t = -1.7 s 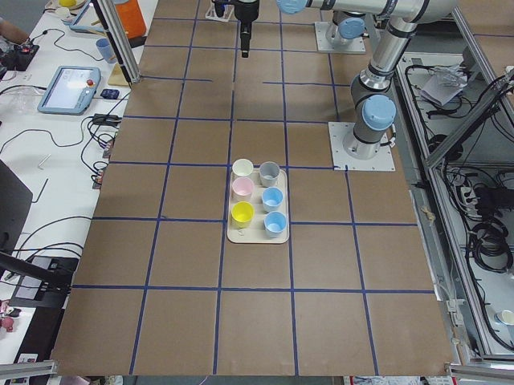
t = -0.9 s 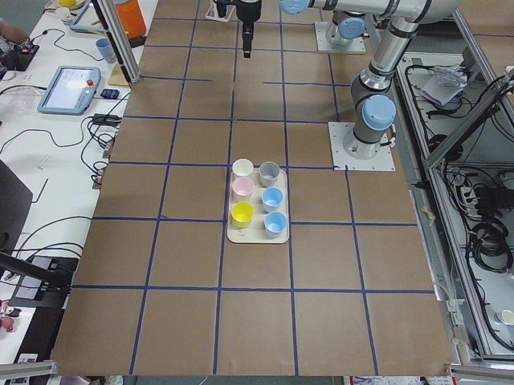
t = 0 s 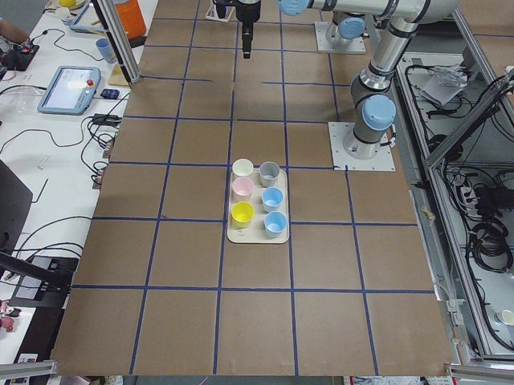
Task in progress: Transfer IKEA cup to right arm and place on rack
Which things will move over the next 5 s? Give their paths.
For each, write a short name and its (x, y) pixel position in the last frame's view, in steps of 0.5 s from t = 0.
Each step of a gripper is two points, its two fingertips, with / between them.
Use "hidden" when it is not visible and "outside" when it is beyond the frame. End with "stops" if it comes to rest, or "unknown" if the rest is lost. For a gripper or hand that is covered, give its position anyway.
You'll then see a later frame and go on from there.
robot's left gripper: (247, 59)/(248, 42) (248, 59)/(249, 42) (248, 63)/(249, 47) (247, 92)/(247, 73) (256, 143)/(257, 120) (262, 199)/(267, 174) (274, 240)/(279, 214) (275, 247)/(279, 222) (276, 248)/(280, 224) (276, 244)/(279, 230) (276, 239)/(276, 238)

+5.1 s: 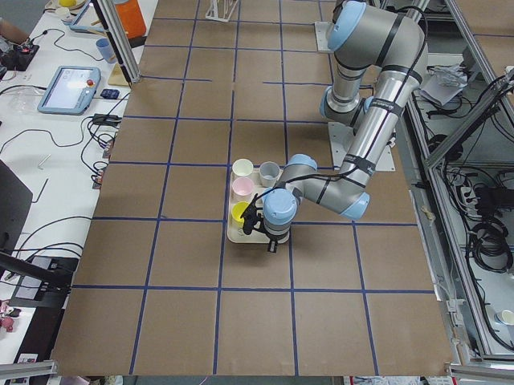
robot's left gripper: (275, 239)/(275, 238) (263, 208)/(264, 208) (240, 124)/(240, 123) (226, 62)/(226, 61) (220, 17)/(220, 16) outside outside stops

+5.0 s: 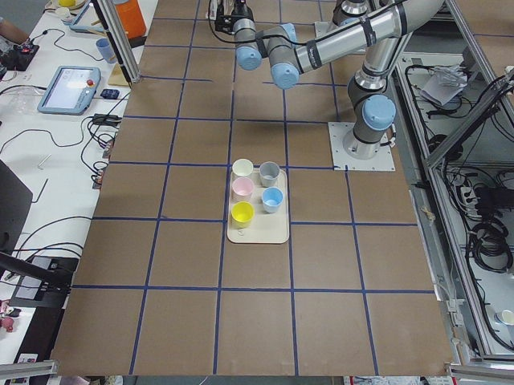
robot's left gripper: outside outside outside (242, 1)/outside (242, 12)/outside (235, 51)/(239, 27) (237, 77)/(239, 58) (242, 82)/(241, 66) (232, 72)/(233, 57) stops

